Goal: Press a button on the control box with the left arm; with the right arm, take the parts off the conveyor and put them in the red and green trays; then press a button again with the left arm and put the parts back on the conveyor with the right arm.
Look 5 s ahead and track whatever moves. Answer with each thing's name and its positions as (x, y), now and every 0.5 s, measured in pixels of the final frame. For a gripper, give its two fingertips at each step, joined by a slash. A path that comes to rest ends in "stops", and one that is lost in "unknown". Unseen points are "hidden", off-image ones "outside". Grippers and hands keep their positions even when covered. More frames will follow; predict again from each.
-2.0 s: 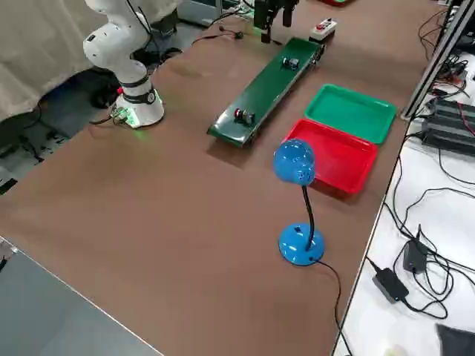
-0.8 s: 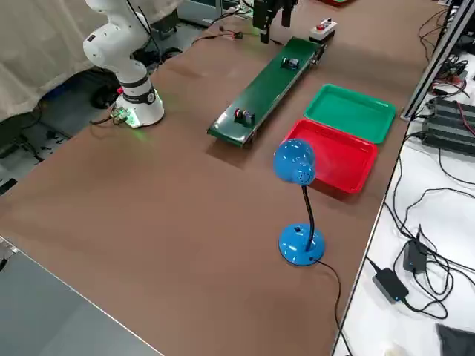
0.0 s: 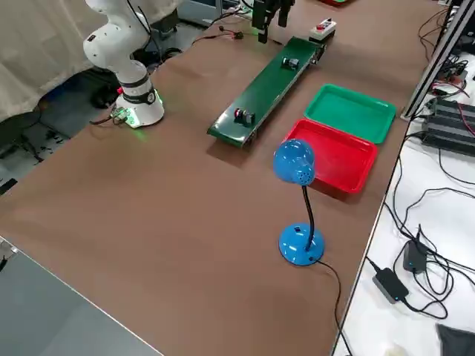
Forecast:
robot's left gripper: outside (329, 7)/(329, 7) (325, 16)/(325, 16) (324, 21)/(324, 21) (322, 23)/(323, 23) (326, 18)/(326, 17) outside outside outside stops
robot's right gripper: (264, 42)/(282, 27) (263, 44)/(281, 29) (262, 47)/(280, 33) (261, 50)/(278, 35) (262, 50)/(279, 36) (262, 50)/(279, 36) (265, 59)/(281, 44) (267, 82)/(280, 67) (261, 94)/(274, 79) (259, 106)/(269, 91) (253, 117)/(262, 103)

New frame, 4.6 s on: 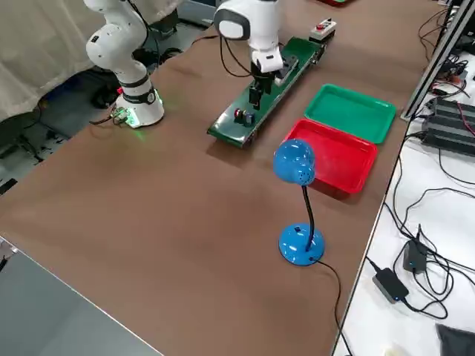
red-capped push-button part: (244, 116) (244, 116) (244, 116) (244, 116) (260, 118) (276, 119) (286, 119) hidden hidden hidden hidden
robot's right gripper: (257, 109)/(268, 95) (253, 119)/(262, 105) (246, 125)/(256, 111) (246, 123)/(252, 115) (249, 121)/(252, 116) (272, 115)/(275, 110) (301, 141)/(304, 136) (310, 163)/(313, 157) (308, 164)/(311, 158) (308, 165)/(312, 157) (311, 161)/(318, 144)

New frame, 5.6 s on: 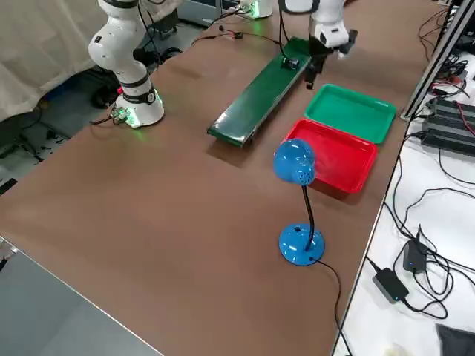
green-capped push-button part: (290, 64) (290, 64) (290, 64) (290, 64) (290, 64) (290, 64) (290, 63) (290, 63) (301, 70) (318, 82) (335, 95)
robot's right gripper: (310, 88)/(318, 73) (300, 62)/(310, 51) (295, 52)/(306, 42) (290, 61)/(301, 51) (283, 70)/(292, 61) (285, 68)/(294, 59) (287, 67)/(294, 60) (288, 66)/(293, 62) (298, 67)/(303, 63) (322, 83)/(327, 78) (336, 99)/(341, 93)

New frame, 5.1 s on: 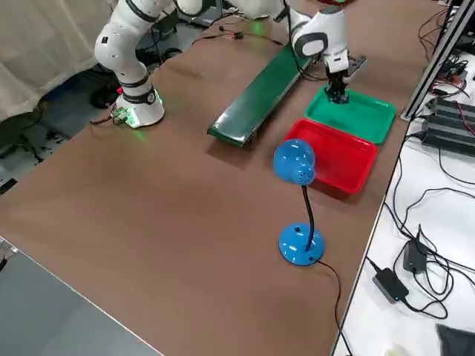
green-capped push-button part: (338, 97) (336, 104) (334, 111) (334, 114) stops
robot's right gripper: (337, 102)/(342, 97) (336, 112)/(341, 107) (333, 116)/(338, 111) (331, 118)/(340, 109) (334, 117)/(346, 104) (338, 109)/(350, 97) (329, 82)/(344, 70) (296, 44)/(312, 30) (273, 17)/(290, 2) (269, 16)/(287, 1) (269, 16)/(287, 1)

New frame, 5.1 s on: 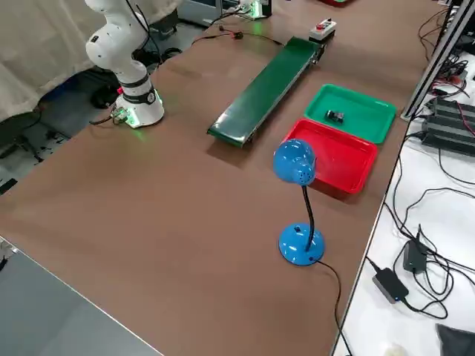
robot's left gripper: outside outside outside (330, 8)/(330, 8) (326, 17)/(326, 17) (326, 21)/(326, 21) (326, 21)/(326, 21) (337, 7)/(338, 7) outside outside outside
robot's right gripper: (268, 16)/(287, 1) (265, 21)/(282, 6) (262, 27)/(279, 12) (262, 28)/(279, 13) (262, 28)/(279, 13) (262, 28)/(279, 14) (261, 29)/(278, 15) (261, 29)/(278, 14) (281, 40)/(294, 24) (312, 103)/(320, 88) (317, 145)/(323, 128)

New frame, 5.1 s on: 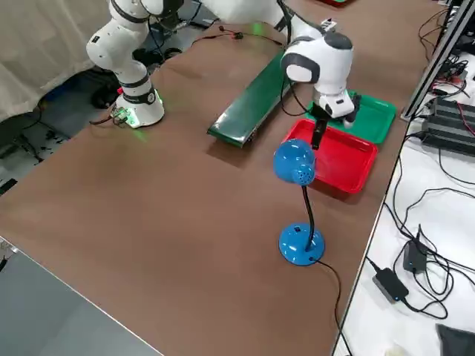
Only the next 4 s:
robot's right gripper: (316, 147)/(322, 130) (311, 160)/(317, 143) (311, 164)/(316, 147) (311, 165)/(316, 149) (311, 165)/(315, 152) (310, 165)/(313, 155) (309, 162)/(311, 156) (306, 129)/(309, 123) (284, 100)/(287, 94)

